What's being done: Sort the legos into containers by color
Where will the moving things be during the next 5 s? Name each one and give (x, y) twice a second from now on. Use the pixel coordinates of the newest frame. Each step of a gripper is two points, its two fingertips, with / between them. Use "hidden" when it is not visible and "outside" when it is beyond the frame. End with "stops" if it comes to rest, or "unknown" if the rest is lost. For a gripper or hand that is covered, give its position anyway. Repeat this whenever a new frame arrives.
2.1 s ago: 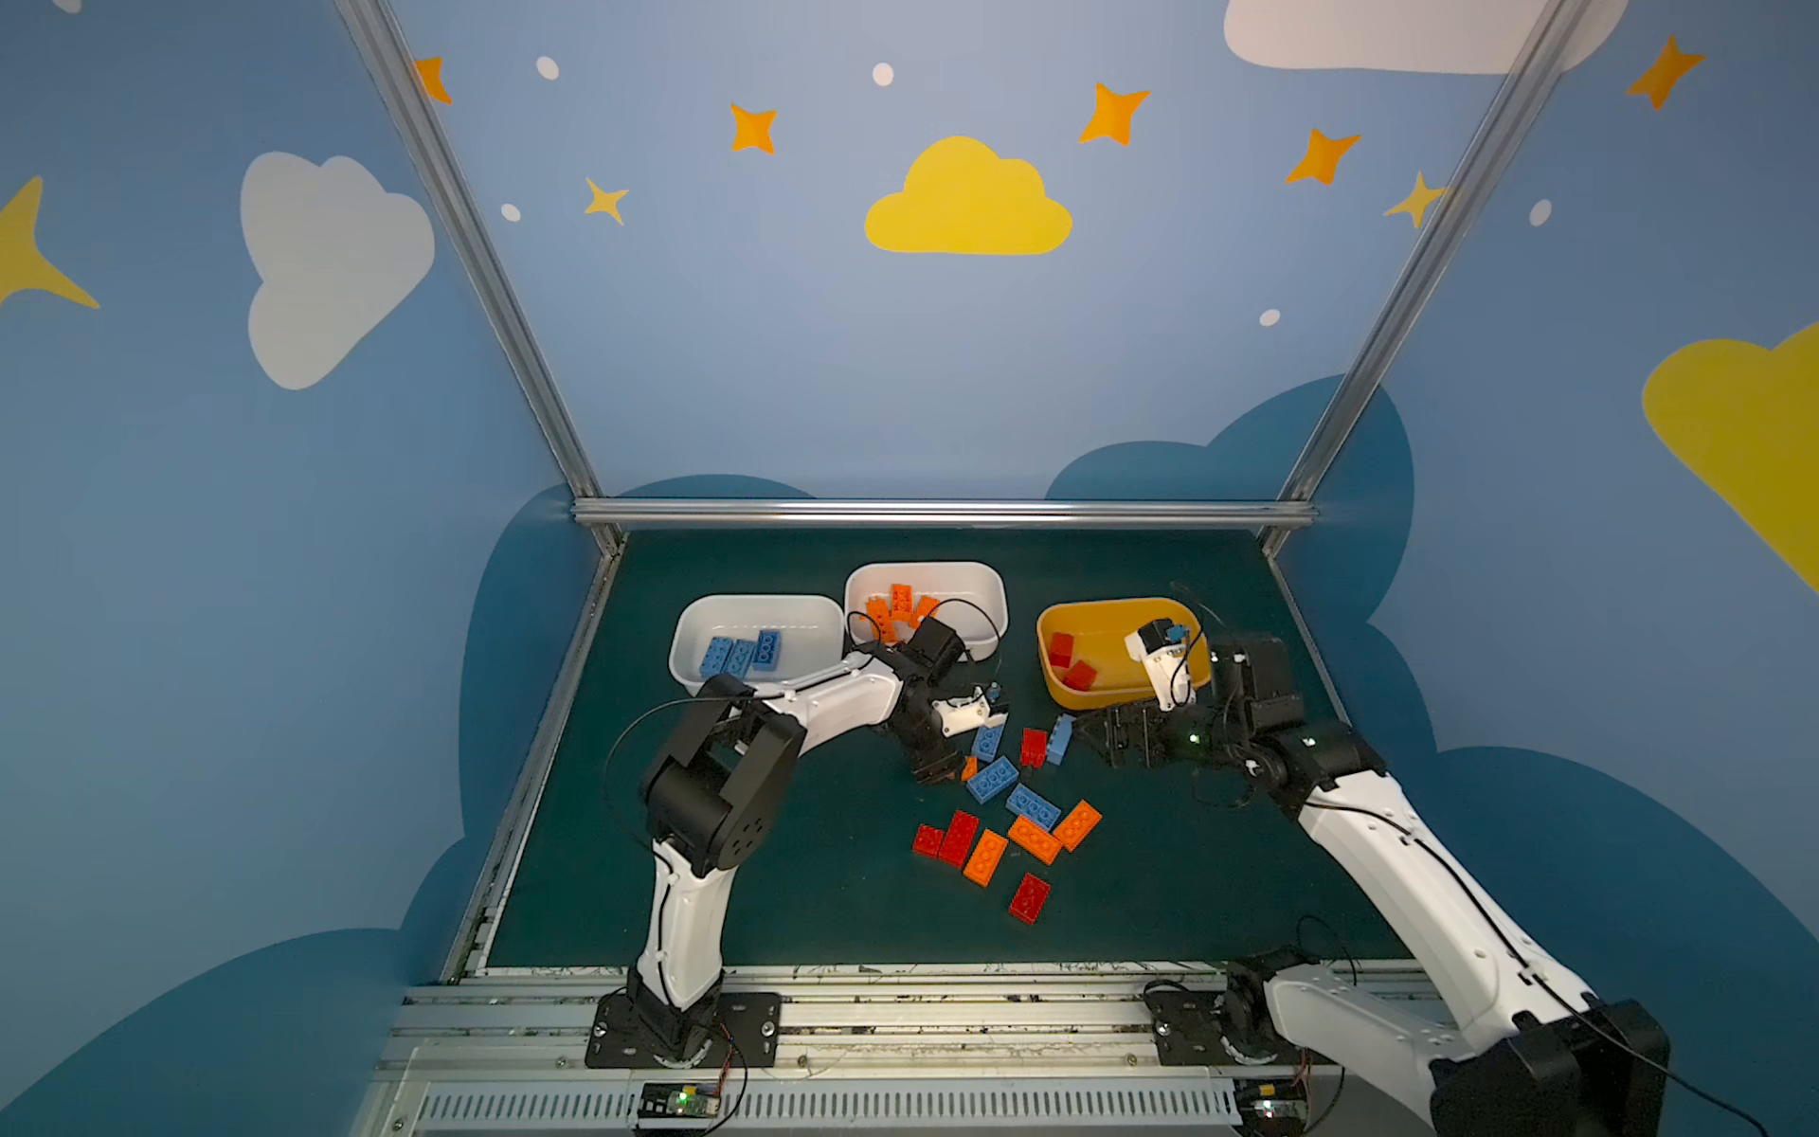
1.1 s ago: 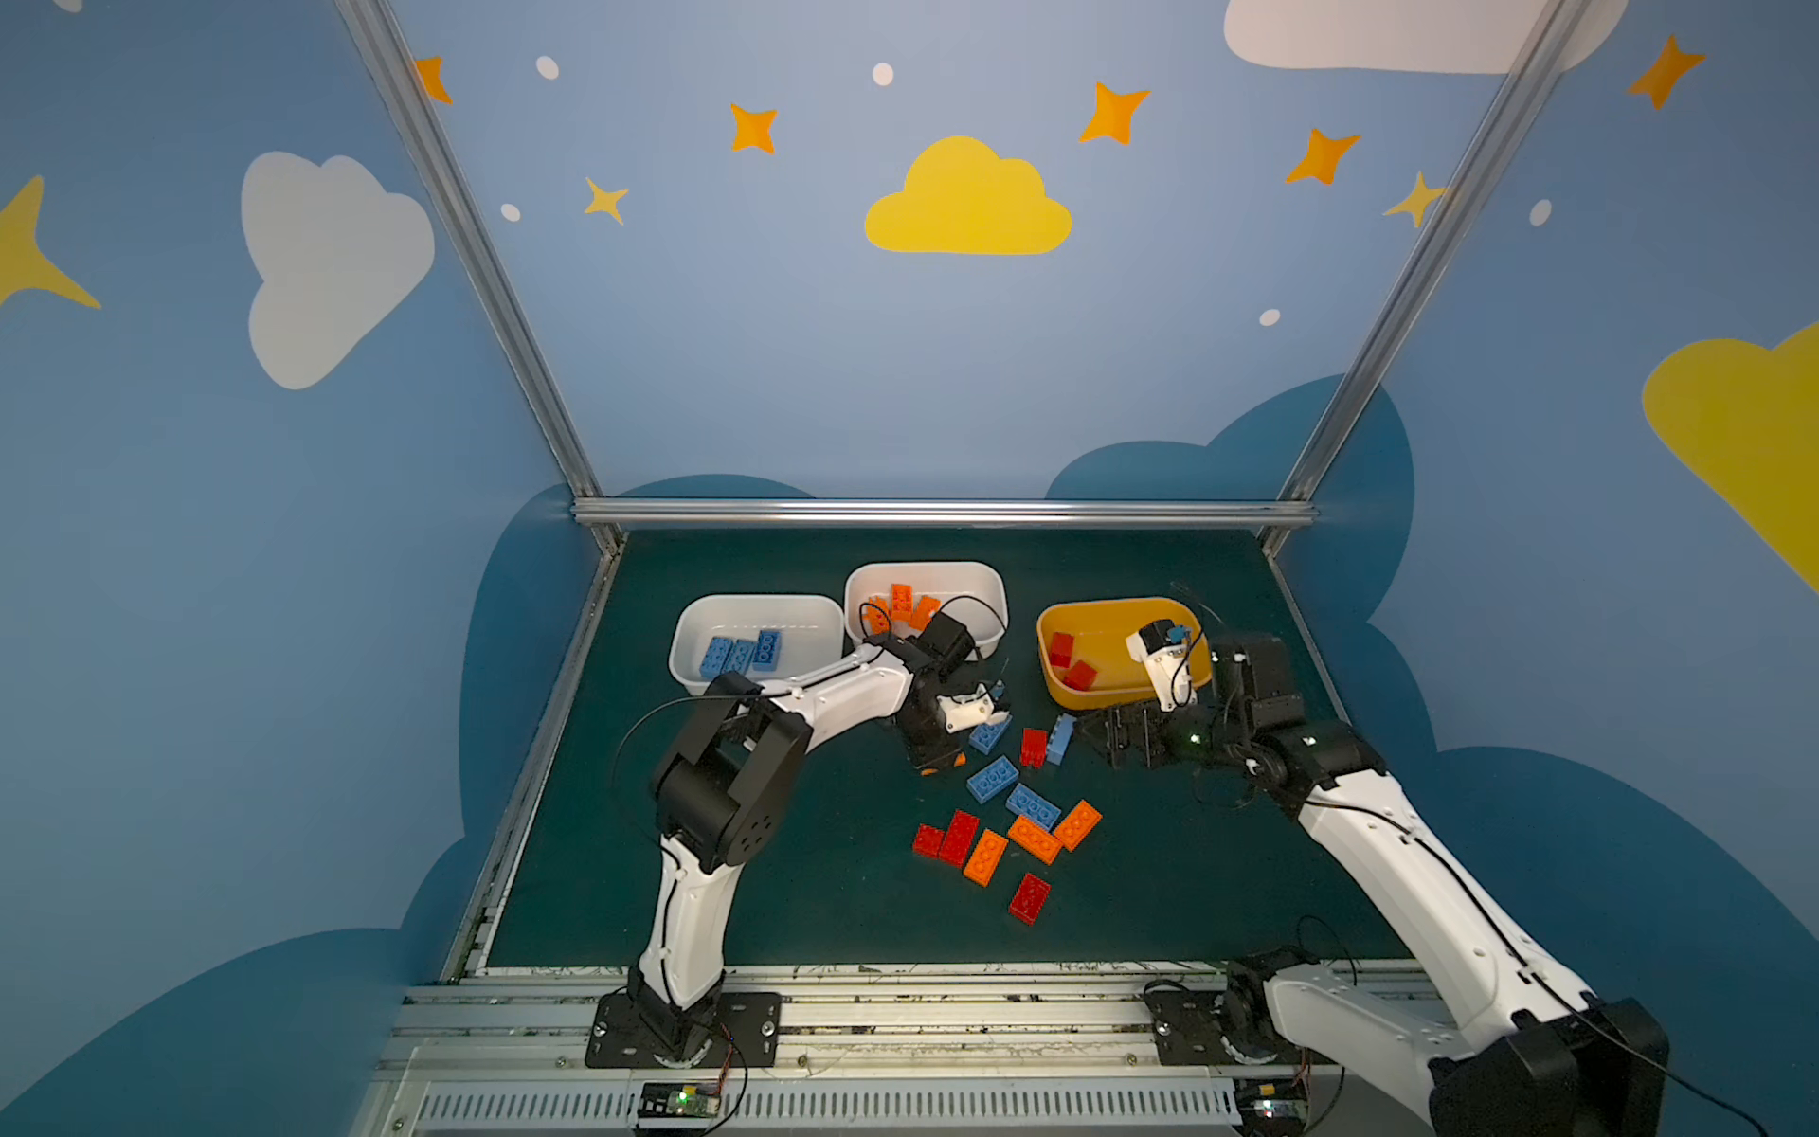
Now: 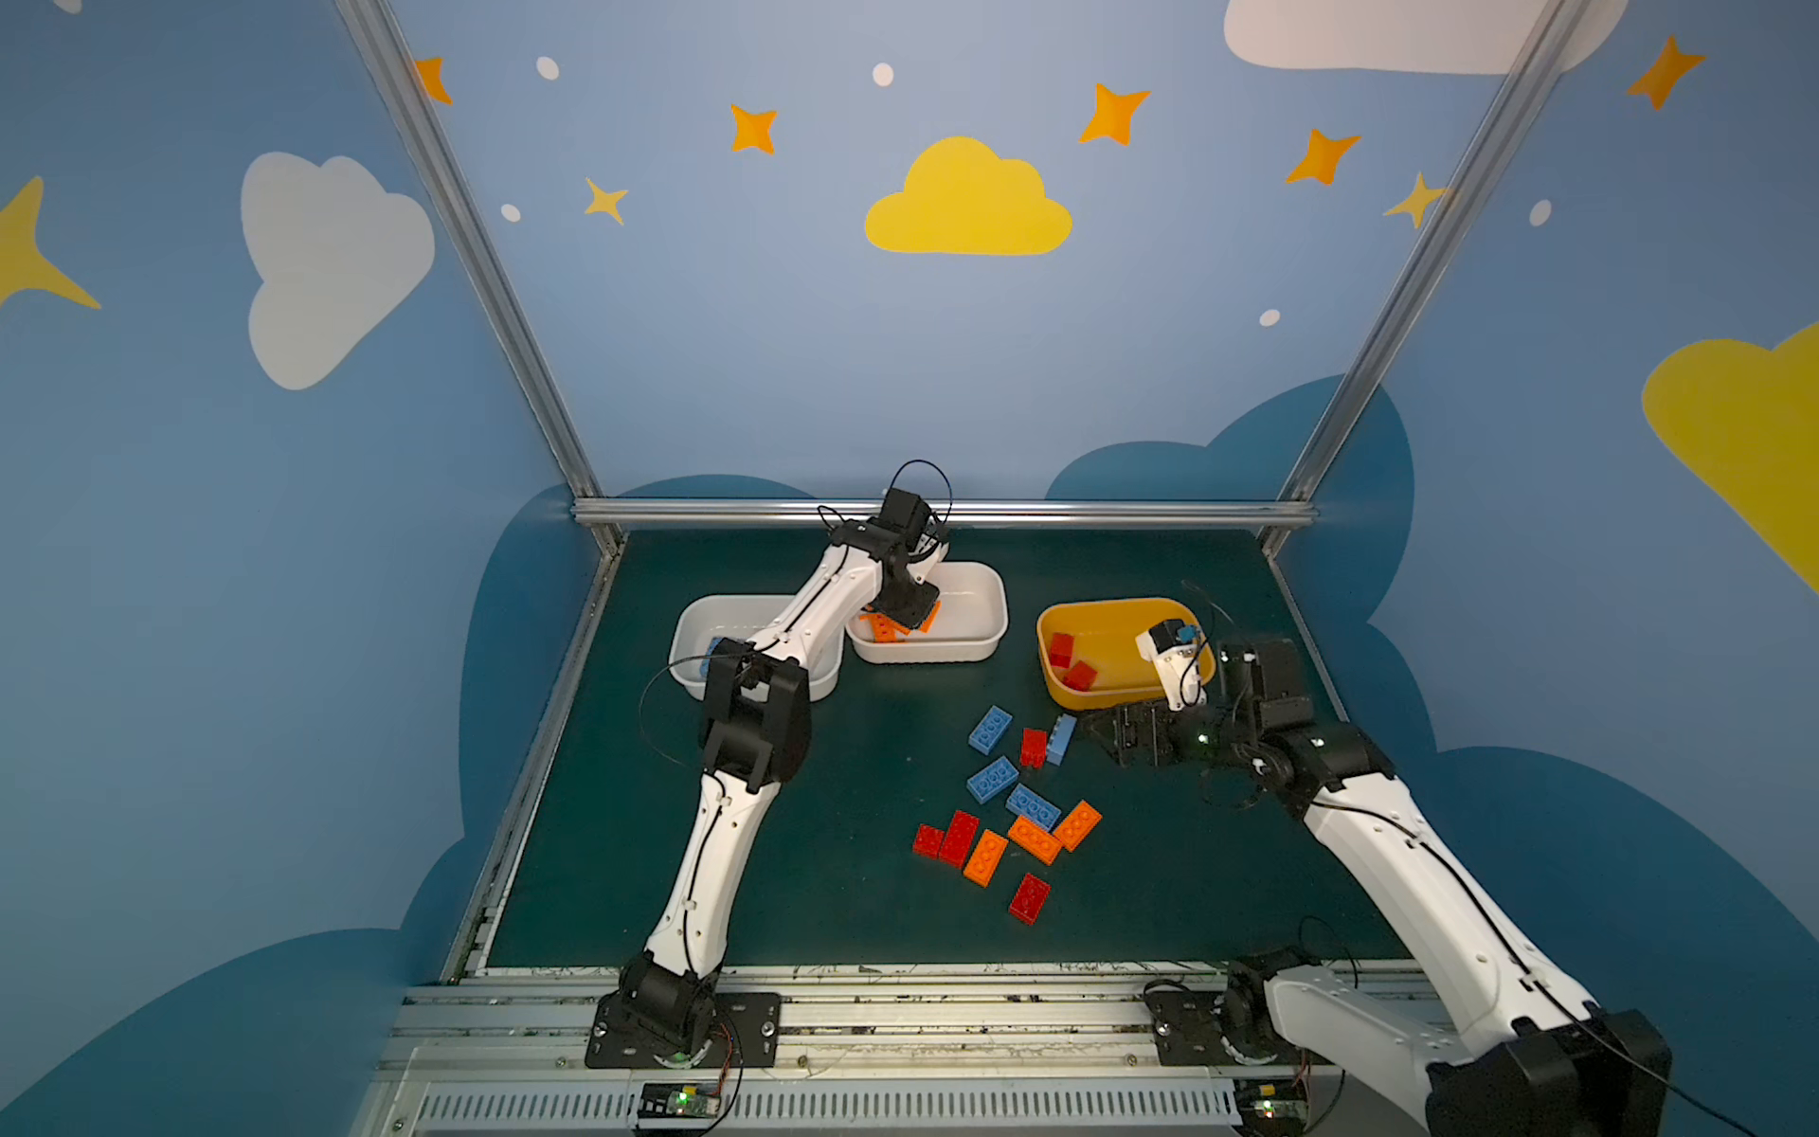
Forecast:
small red lego brick: (929, 841) (929, 841) (929, 841) (929, 841) hidden hidden hidden hidden hidden (1054, 651) (1091, 631)
robot's left gripper: (900, 605)/(916, 614) (898, 618)/(927, 642) (893, 705)/(934, 731) (899, 828)/(941, 850) (892, 851)/(931, 872) (893, 835)/(934, 855) (899, 822)/(933, 838) (905, 823)/(925, 832) (937, 732)/(956, 740) (1046, 647)/(1062, 652) (1080, 627)/(1096, 632)
robot's right gripper: (1086, 724)/(1139, 713) (1086, 724)/(1138, 713) (1087, 725)/(1140, 714) (1084, 728)/(1134, 716) (1084, 732)/(1134, 721) (1084, 732)/(1135, 721) (1084, 732)/(1135, 721) (1084, 734)/(1134, 723) (1085, 733)/(1135, 723) (1105, 727)/(1160, 719) (1120, 728)/(1178, 722)

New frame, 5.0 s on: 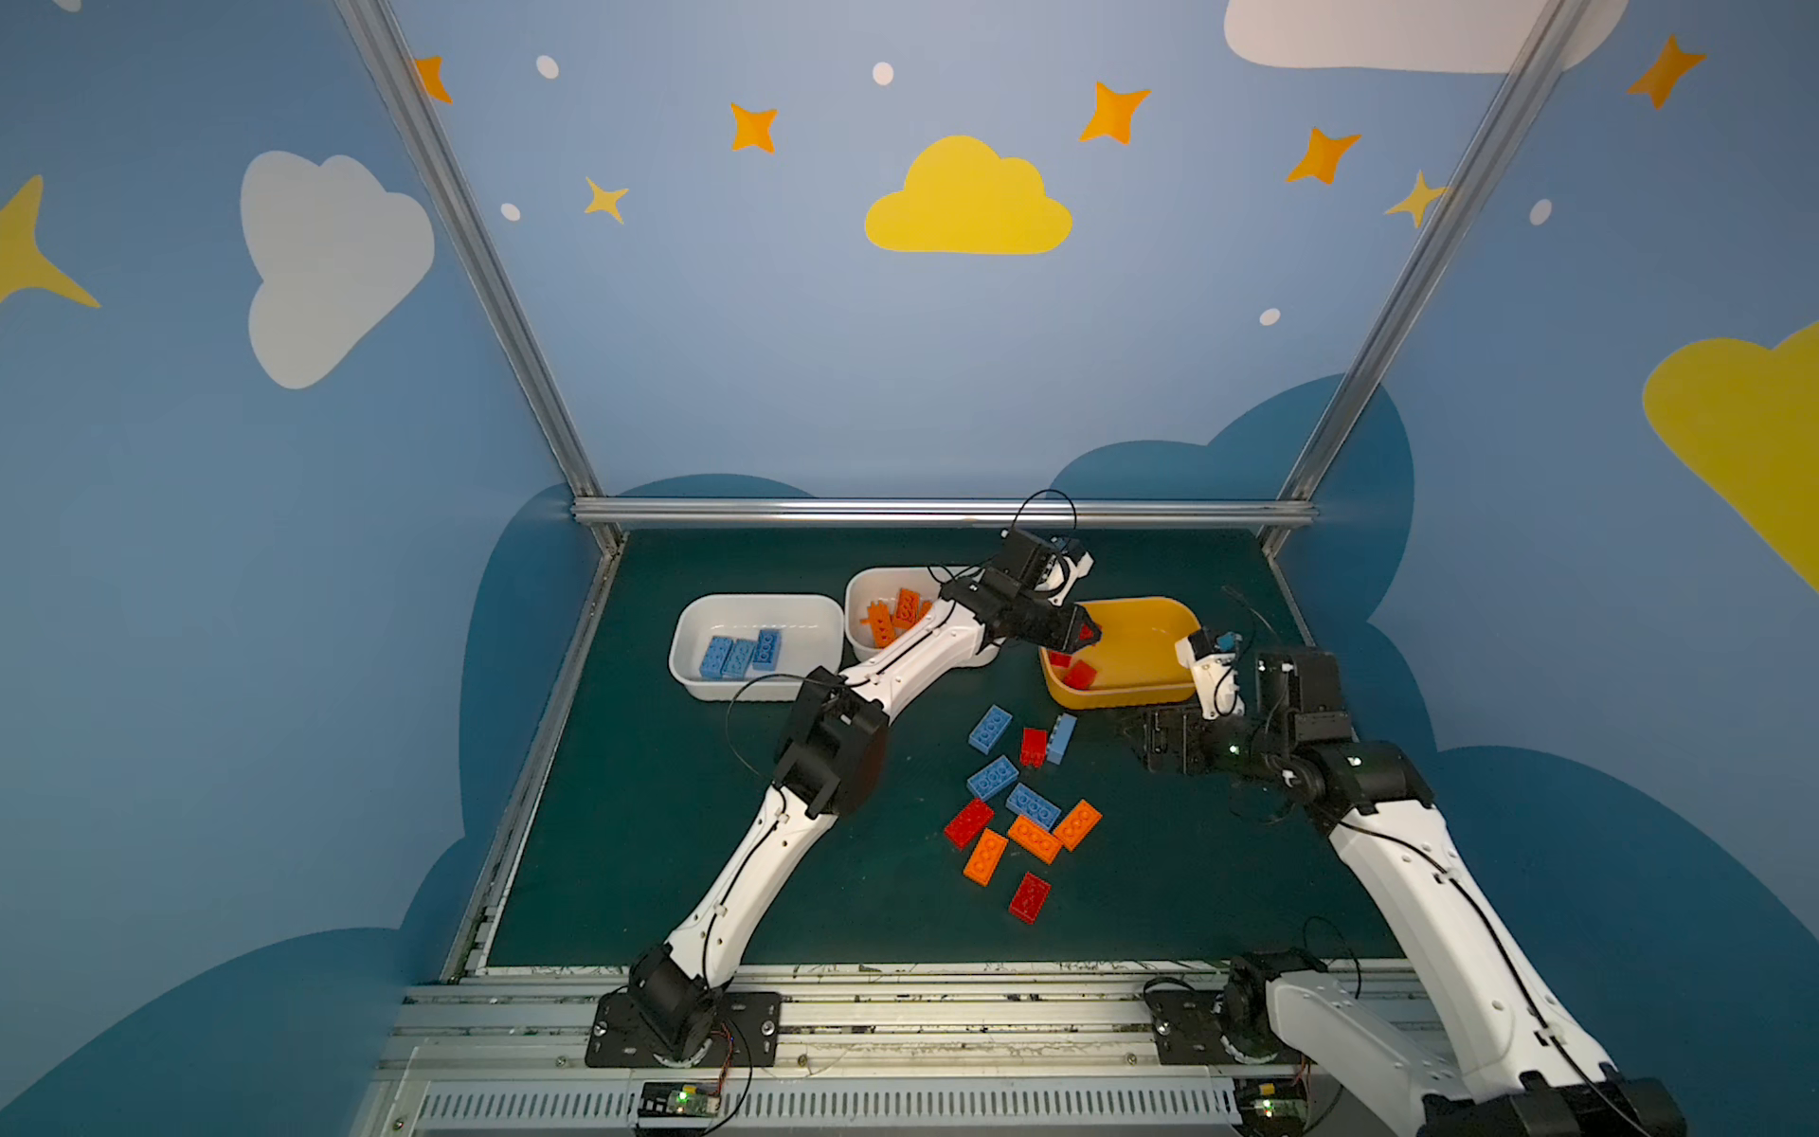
blue lego brick: (989, 731) (989, 731) (989, 731) hidden (983, 733) (978, 731) hidden hidden (794, 648) stops
robot's left gripper: (1080, 627)/(1096, 632) (1074, 638)/(1107, 658) (992, 677)/(1035, 706) (960, 711)/(999, 740) (978, 712)/(999, 727) (964, 679)/(982, 690) (797, 611)/(818, 614) (776, 631)/(796, 631) (762, 630)/(806, 628) (769, 647)/(829, 642) (774, 690)/(830, 680)
robot's right gripper: (1120, 728)/(1178, 722) (1121, 729)/(1180, 723) (1116, 731)/(1172, 724) (1112, 737)/(1166, 729) (1110, 736)/(1164, 728) (1107, 734)/(1159, 726) (1070, 742)/(1117, 730) (1055, 750)/(1101, 738) (1044, 755)/(1092, 739) (992, 763)/(1052, 763) (971, 783)/(1010, 806)

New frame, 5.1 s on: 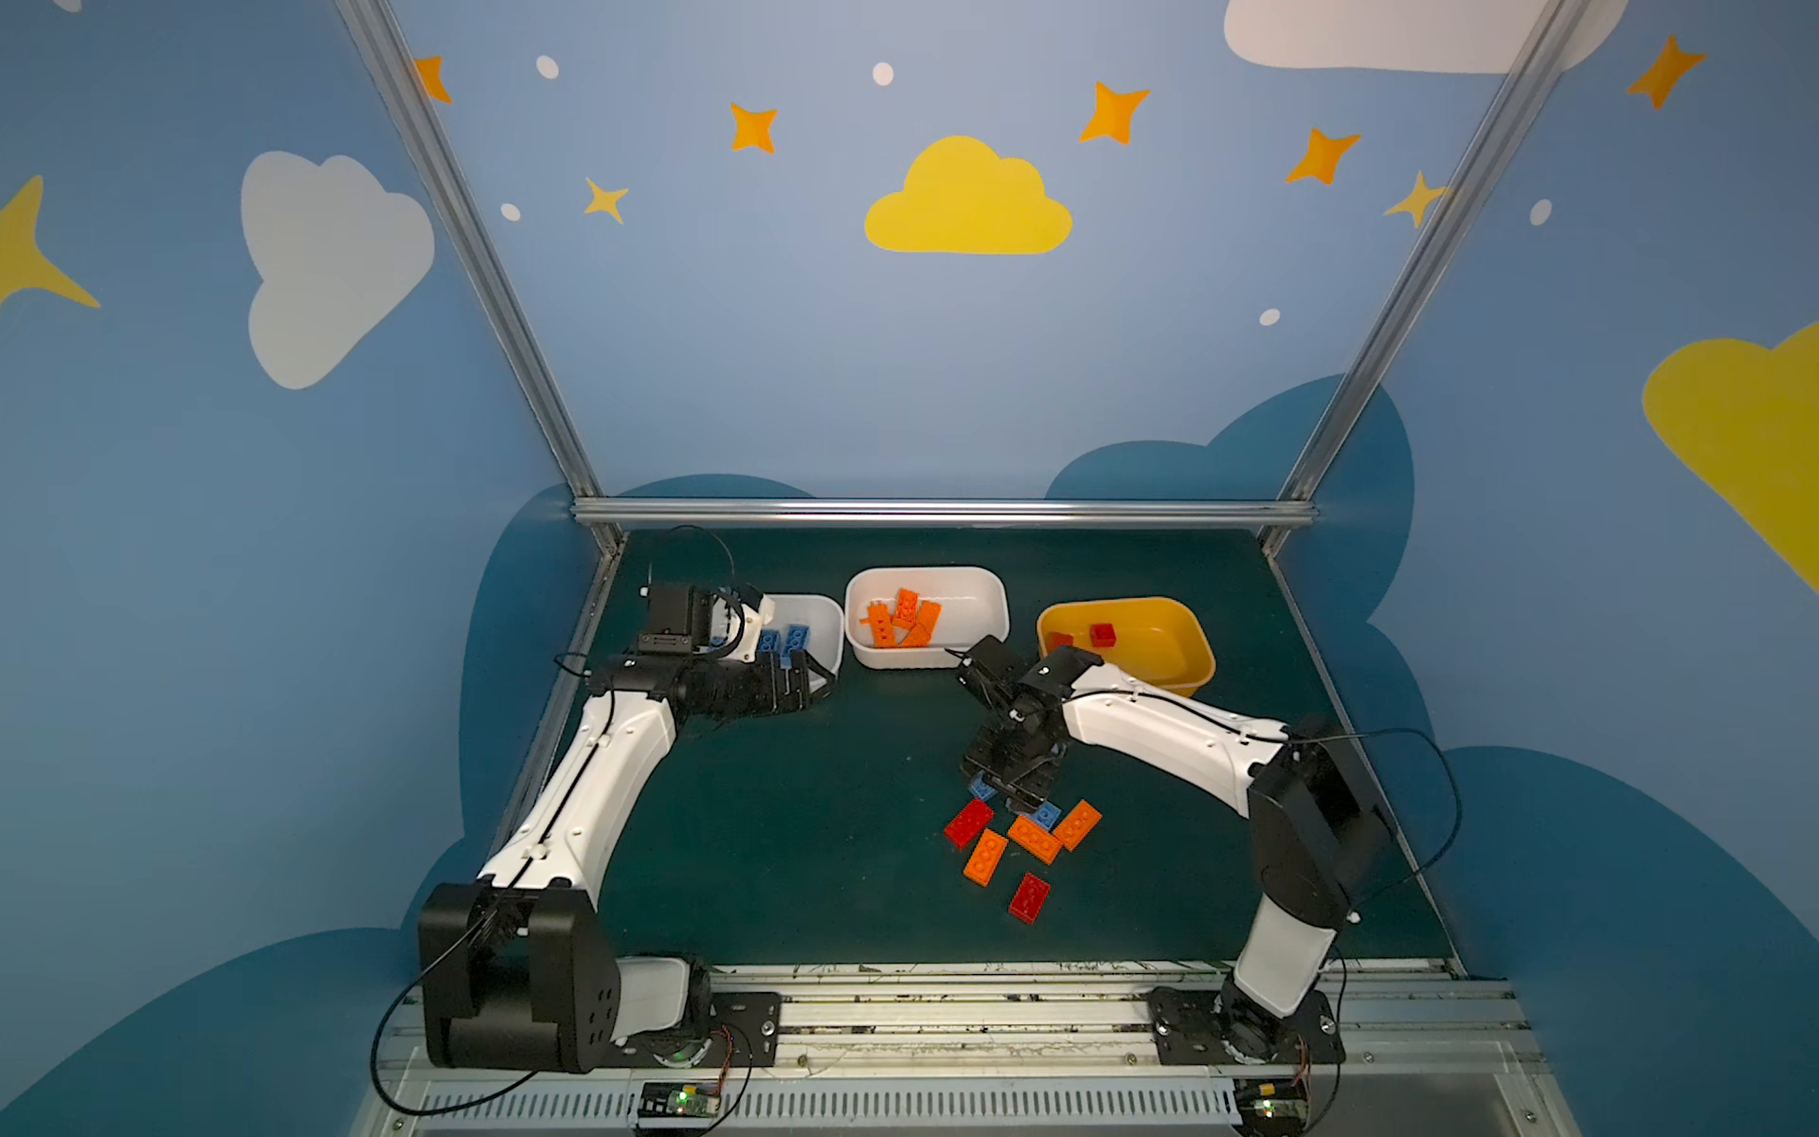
blue lego brick: (992, 779) (992, 779) (986, 776) (981, 771) (978, 768) (874, 693) (832, 685) (817, 650) stops
robot's left gripper: (774, 691)/(829, 682) (773, 692)/(828, 682) (774, 692)/(828, 682) (772, 698)/(826, 688) (765, 699)/(820, 688) (730, 703)/(785, 685) (728, 709)/(782, 689) (731, 710)/(784, 690) (737, 714)/(788, 693) (747, 712)/(794, 691) (760, 720)/(805, 698)
robot's right gripper: (972, 786)/(1008, 807) (974, 775)/(1003, 794) (982, 768)/(1001, 781) (976, 767)/(996, 780) (972, 767)/(990, 777) (862, 681)/(880, 686) (816, 675)/(831, 675) (802, 636)/(818, 637) (802, 602)/(834, 603) (891, 614)/(933, 619) (965, 771)/(1014, 798)

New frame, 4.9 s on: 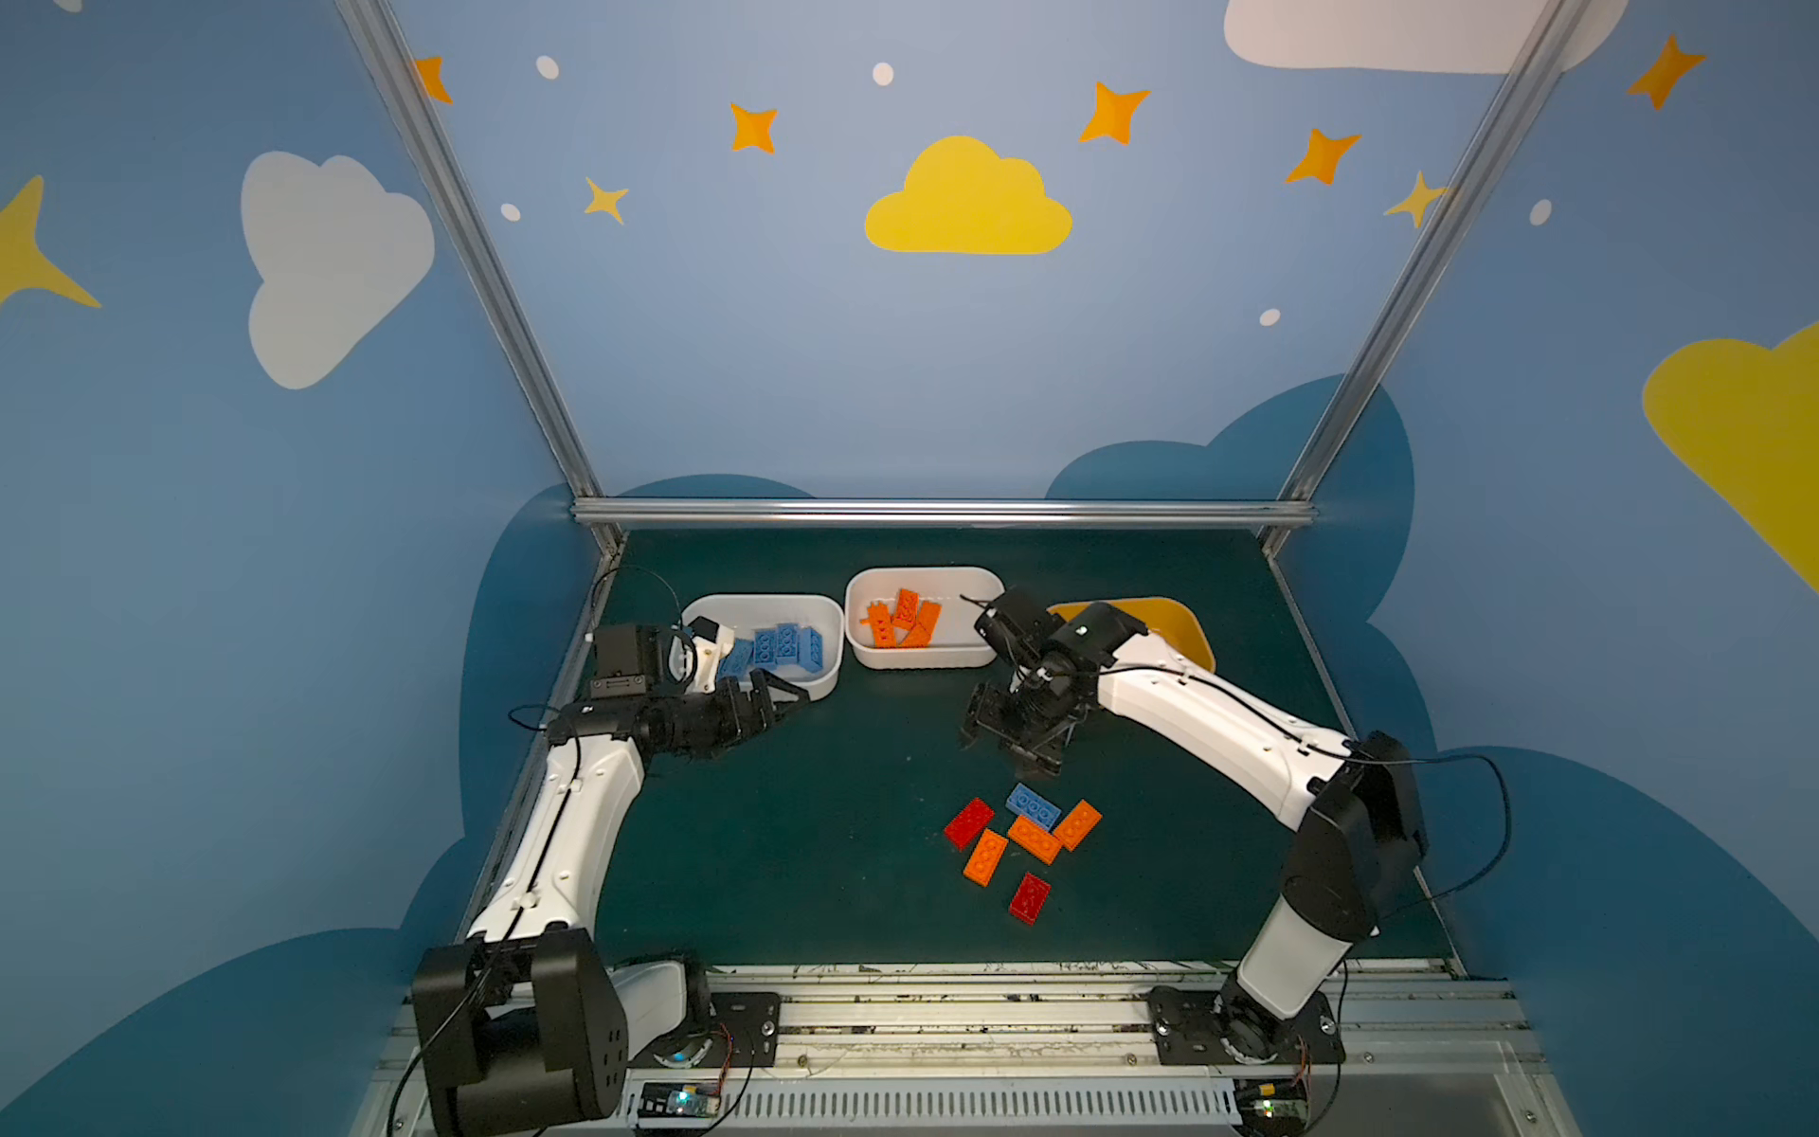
long red lego brick: (969, 824) (969, 824) (968, 824) (966, 824) (960, 821) (955, 819) (963, 809) (1021, 740) (1105, 680) (1102, 652) (1100, 645)
robot's left gripper: (759, 721)/(804, 698) (760, 720)/(805, 697) (761, 722)/(806, 700) (761, 721)/(806, 700) (761, 722)/(806, 701) (761, 722)/(806, 702) (762, 723)/(807, 703) (789, 718)/(833, 700) (819, 698)/(857, 680) stops
robot's right gripper: (963, 750)/(1013, 776) (943, 810)/(986, 838) (939, 810)/(974, 832) (946, 811)/(979, 832) (937, 802)/(967, 819) (950, 809)/(977, 821) (947, 817)/(967, 825) (999, 740)/(1020, 749) (1110, 660)/(1130, 667) (1087, 641)/(1104, 645) (1074, 646)/(1114, 649)

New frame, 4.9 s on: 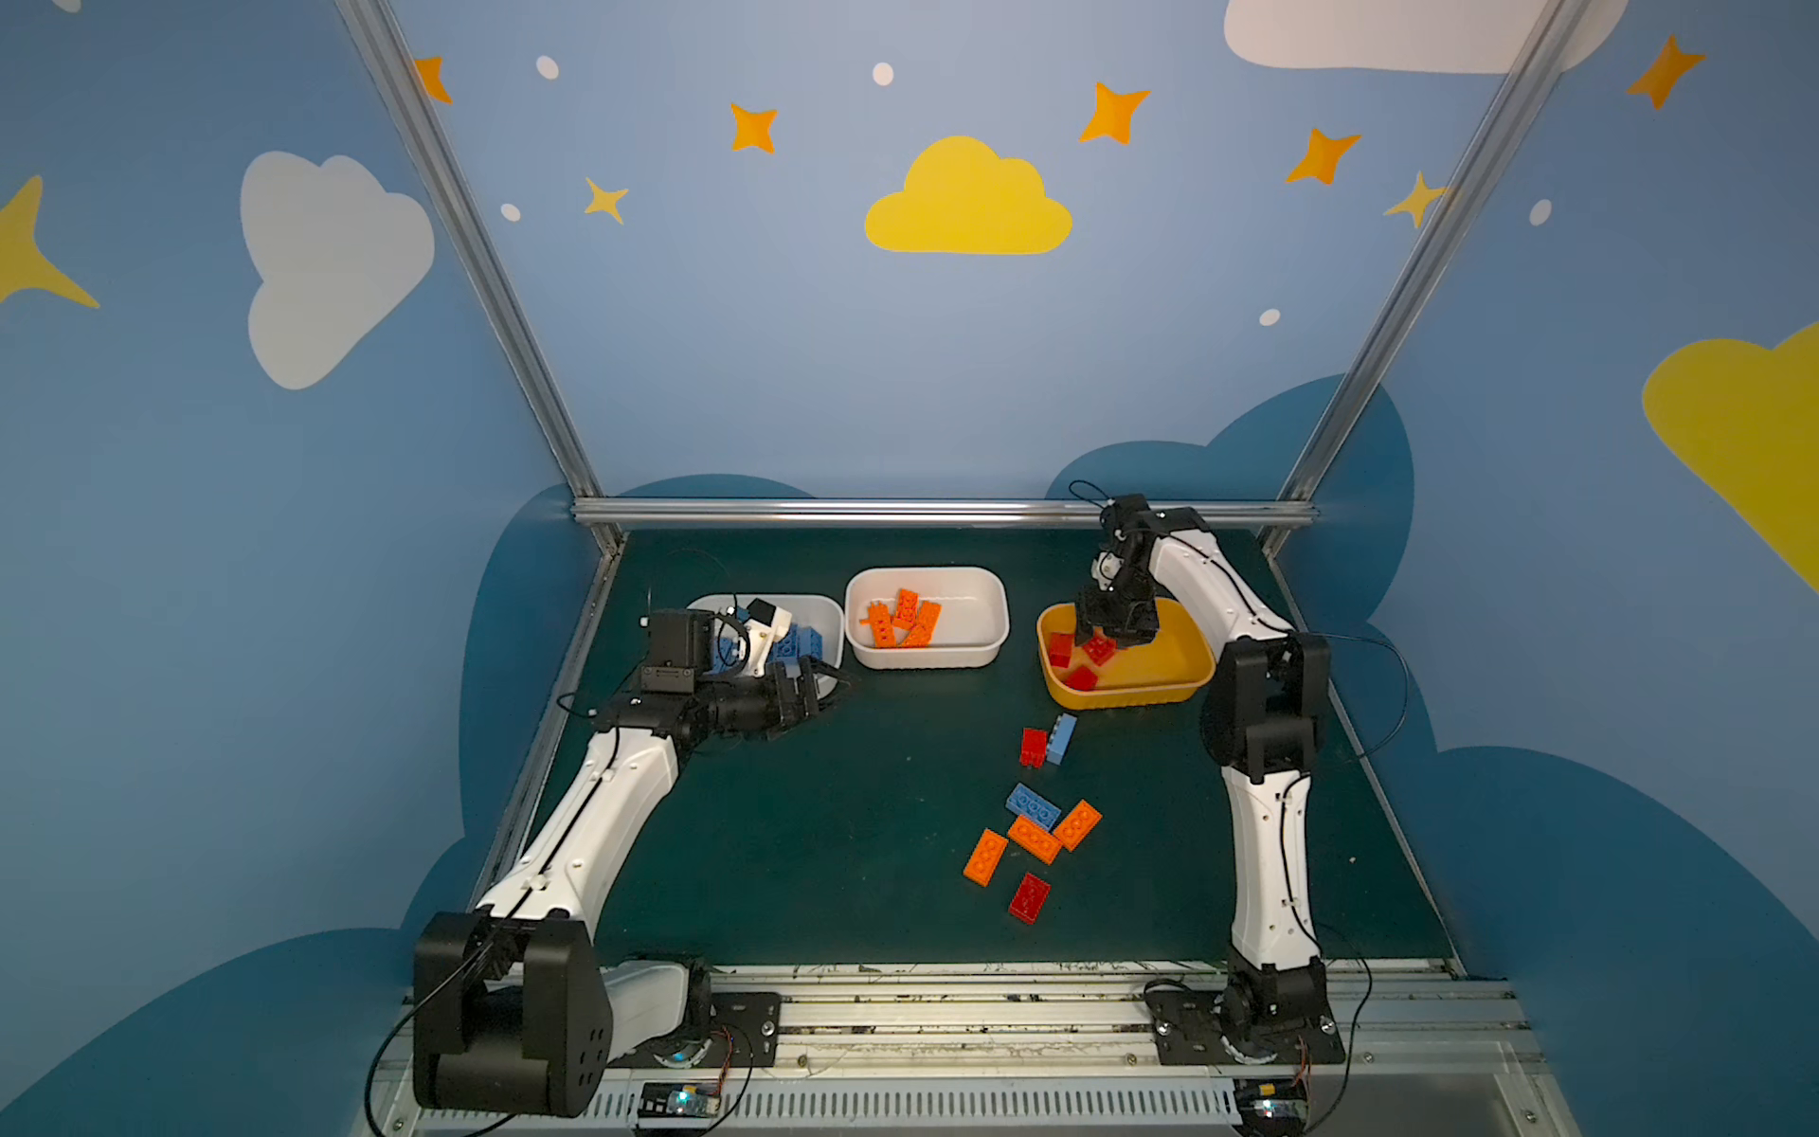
red lego brick: (1032, 748) (1032, 748) (1032, 748) (1032, 748) (1020, 744) (1020, 740) (1105, 690) (1145, 661) (1124, 670) hidden hidden
robot's right gripper: (1075, 641)/(1112, 645) (1045, 698)/(1092, 699) (1008, 758)/(1051, 763) (1005, 764)/(1044, 768) (1003, 744)/(1033, 748) (1009, 745)/(1029, 747) (1083, 671)/(1105, 675) (1137, 652)/(1156, 659) (1116, 654)/(1140, 664) (1084, 671)/(1128, 689) (1053, 728)/(1092, 749)

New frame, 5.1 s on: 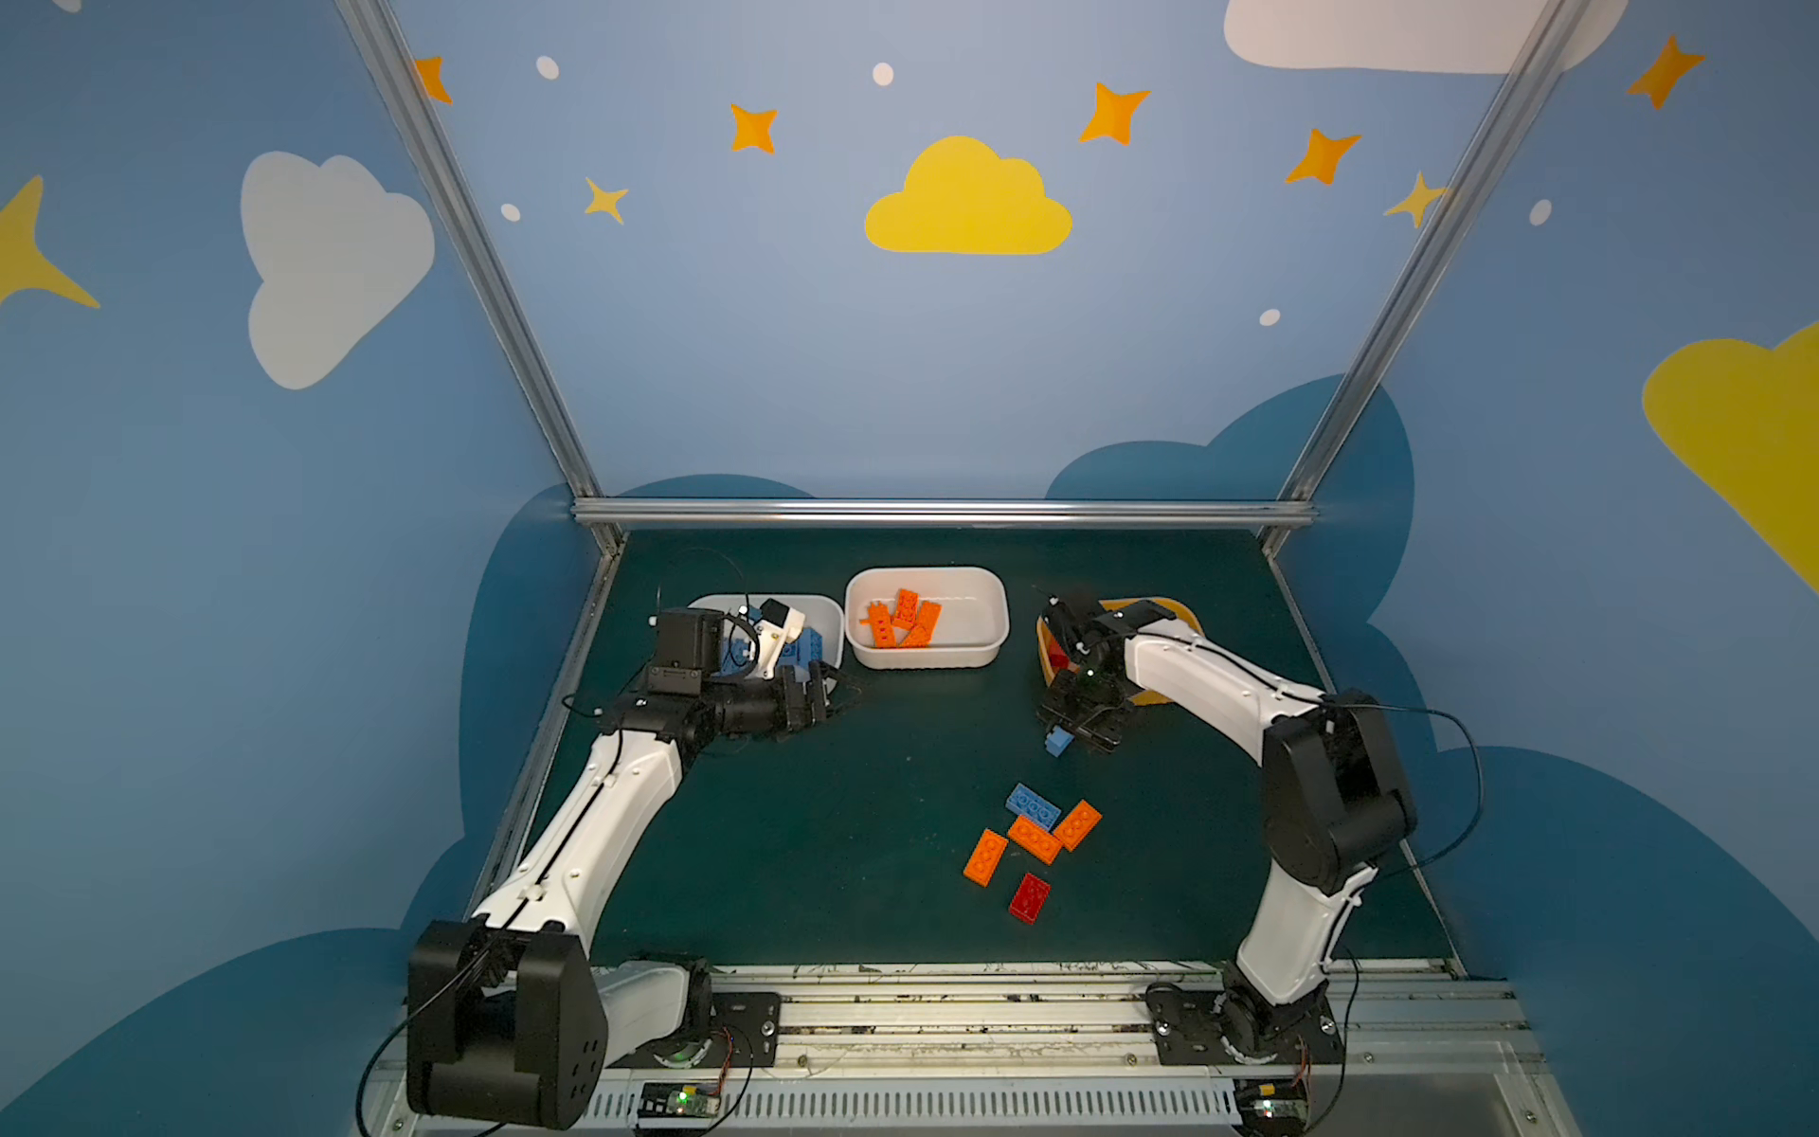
blue lego brick: (1066, 733) (1063, 733) (1061, 735) (1063, 738) (986, 693) (852, 650) (816, 623) (819, 630) (819, 647) stops
robot's left gripper: (831, 705)/(868, 690) (830, 707)/(868, 692) (830, 711)/(868, 696) (827, 711)/(865, 696) (776, 690)/(816, 673) (741, 704)/(780, 680) (736, 709)/(776, 683) (737, 712)/(777, 685) (753, 713)/(792, 688) (791, 718)/(831, 696) (820, 725)/(862, 705)
robot's right gripper: (1052, 727)/(1089, 748) (1054, 729)/(1079, 743) (1056, 734)/(1073, 743) (1063, 744)/(1076, 750) (975, 666)/(990, 670) (830, 654)/(843, 655) (806, 631)/(818, 630) (805, 615)/(828, 613) (845, 608)/(880, 602) (962, 721)/(1008, 706) (1028, 806)/(1066, 787)

